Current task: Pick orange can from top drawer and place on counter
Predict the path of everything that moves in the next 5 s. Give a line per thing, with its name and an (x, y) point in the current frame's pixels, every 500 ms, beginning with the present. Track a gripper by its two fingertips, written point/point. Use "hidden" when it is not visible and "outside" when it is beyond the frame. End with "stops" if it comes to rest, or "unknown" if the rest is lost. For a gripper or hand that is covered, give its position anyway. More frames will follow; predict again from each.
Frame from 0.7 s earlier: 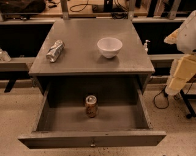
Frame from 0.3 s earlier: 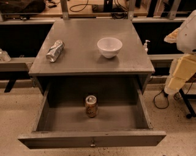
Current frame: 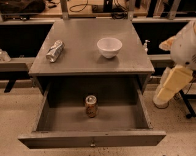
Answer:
robot gripper: (155, 102)/(160, 46) (134, 119)/(145, 64) (121, 125)/(131, 72) (111, 125)/(117, 76) (94, 122)/(101, 77) (93, 122)/(101, 77) (92, 119)/(101, 78) (93, 118)/(102, 82) (89, 115)/(97, 84) (84, 111)/(90, 87) (81, 105)/(85, 92)

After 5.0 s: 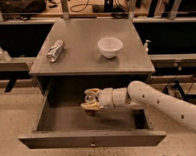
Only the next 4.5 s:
orange can: (90, 105) (90, 105) (90, 105) (91, 98) (92, 85) (90, 68) (85, 57) (81, 50) (82, 47) (81, 45)
robot gripper: (81, 105)/(85, 92) (81, 105)/(84, 93) (82, 105)/(84, 94) (82, 98)/(84, 86) (82, 86)/(84, 73) (80, 70)/(80, 56) (75, 56)/(74, 45) (71, 47)/(71, 37) (71, 42)/(73, 33) (71, 41)/(73, 31)

